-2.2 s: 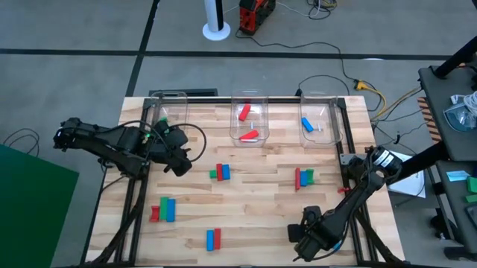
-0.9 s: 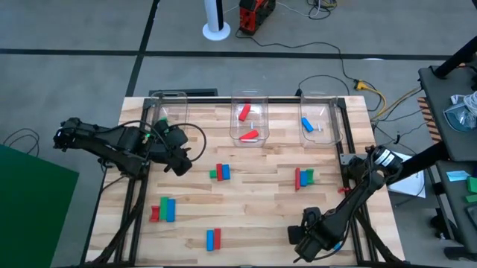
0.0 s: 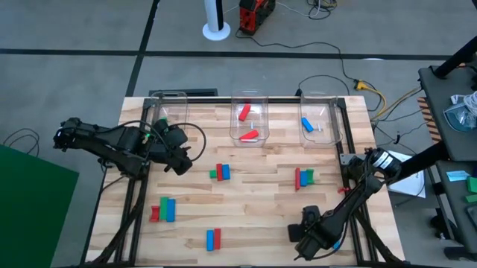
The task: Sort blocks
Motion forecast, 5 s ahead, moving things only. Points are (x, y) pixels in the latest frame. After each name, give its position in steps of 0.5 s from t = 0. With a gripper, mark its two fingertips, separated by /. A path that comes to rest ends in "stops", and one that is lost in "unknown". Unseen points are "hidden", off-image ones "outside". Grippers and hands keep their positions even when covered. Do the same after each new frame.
left gripper: (191, 147)/(177, 157) (191, 147)/(177, 156) (192, 146)/(178, 156) (192, 146)/(178, 156) (192, 146)/(178, 156) (192, 146)/(178, 156) (192, 146)/(178, 156) (193, 147)/(179, 157) (198, 147)/(199, 157) (202, 152)/(206, 165) (206, 159)/(210, 174)
right gripper: (314, 225)/(314, 237) (312, 222)/(312, 234) (303, 180)/(307, 191) (303, 119)/(307, 130) (305, 110)/(308, 120) (303, 109)/(307, 119) (301, 107)/(309, 120) (304, 110)/(314, 124) (304, 115)/(314, 128) stops

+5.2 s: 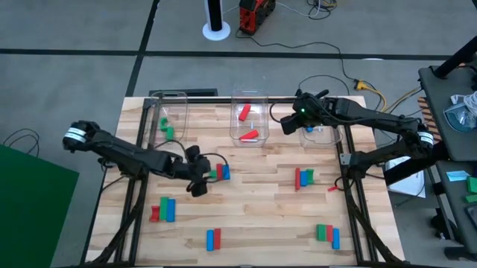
small green block: (213, 174) (213, 174) hidden hidden hidden hidden hidden hidden hidden (162, 138) hidden
left gripper: (208, 162)/(211, 178) (212, 166)/(214, 179) (212, 168)/(214, 179) (212, 170)/(212, 178) (205, 166)/(206, 173) (186, 147)/(187, 154) (168, 129)/(163, 134) (163, 129)/(157, 134) (163, 133)/(157, 136) (167, 135)/(154, 143) (166, 143)/(152, 152)

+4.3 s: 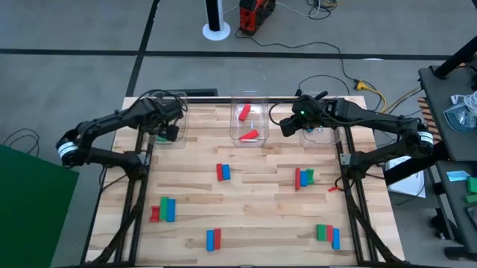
left gripper: (167, 132)/(155, 139) (166, 140)/(153, 149) (170, 152)/(156, 162) (178, 166)/(163, 176) (182, 171)/(167, 182) stops
right gripper: (301, 117)/(312, 130) (301, 116)/(311, 129) (299, 118)/(310, 131) (296, 129)/(309, 140) (297, 147)/(314, 158) (297, 159)/(314, 167) (293, 160)/(309, 167) (290, 159)/(304, 165) (291, 165)/(303, 168) (293, 170)/(302, 172) (293, 172)/(300, 173)

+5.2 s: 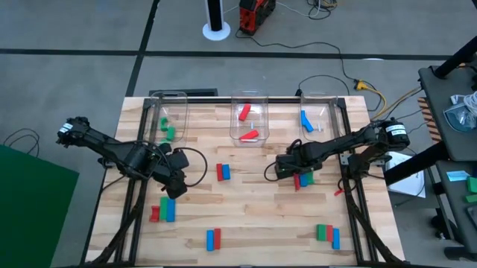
long red block: (297, 179) (294, 180) (294, 180) (286, 176) (277, 171) (256, 137) (262, 124) (263, 124) (264, 124) (263, 123) (262, 121)
left gripper: (185, 169)/(170, 179) (185, 169)/(170, 179) (185, 169)/(171, 179) (192, 168)/(185, 179) (199, 167)/(202, 179) (229, 145)/(230, 157) (244, 130)/(245, 143) (251, 130)/(254, 143) (257, 129)/(263, 142) (259, 127)/(266, 138) (258, 125)/(264, 131)
right gripper: (293, 173)/(300, 173) (288, 176)/(295, 173) (288, 177)/(294, 173) (280, 173)/(286, 170) (271, 168)/(277, 165) (254, 130)/(254, 134) (265, 116)/(262, 121) (267, 116)/(264, 122) (268, 117)/(265, 122) (269, 115)/(264, 122) (271, 112)/(262, 122)

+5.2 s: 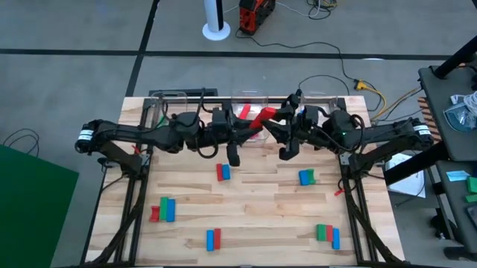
long red block: (261, 121) (235, 103) (238, 108) (242, 118) (244, 119) (245, 120) (244, 124) (236, 131) stops
left gripper: (257, 124)/(263, 129) (230, 107)/(235, 112) (234, 111)/(238, 116) (238, 118)/(241, 123) (240, 119)/(243, 124) (241, 119)/(244, 125) (240, 117)/(245, 127) (234, 117)/(240, 127) (222, 114)/(226, 119) (213, 109)/(217, 115) (215, 111)/(219, 117)
right gripper: (271, 111)/(262, 122) (275, 102)/(269, 107) (271, 106)/(267, 112) (270, 108)/(267, 113) (270, 108)/(266, 114) (270, 109)/(266, 114) (270, 109)/(266, 114) (275, 113)/(272, 119) (289, 124)/(284, 133) (297, 140)/(293, 154) (299, 151)/(297, 167)

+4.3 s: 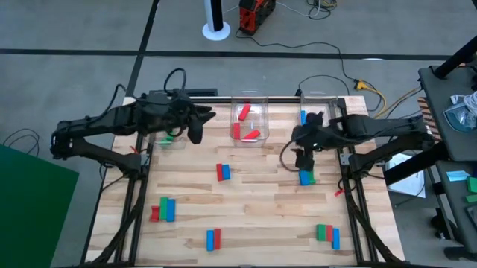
blue rectangular block: (303, 178) (303, 178) (303, 178) (303, 178) (302, 177) (301, 176) (294, 162) (290, 121) hidden (315, 117) (324, 119)
right gripper: (297, 136)/(291, 150) (298, 147)/(295, 162) (300, 157)/(299, 174) (302, 167)/(303, 186) (301, 170)/(302, 184) (300, 169)/(301, 183) (293, 156)/(295, 169) (293, 113)/(297, 125) (308, 101)/(313, 112) (310, 109)/(317, 119) (308, 109)/(318, 121)

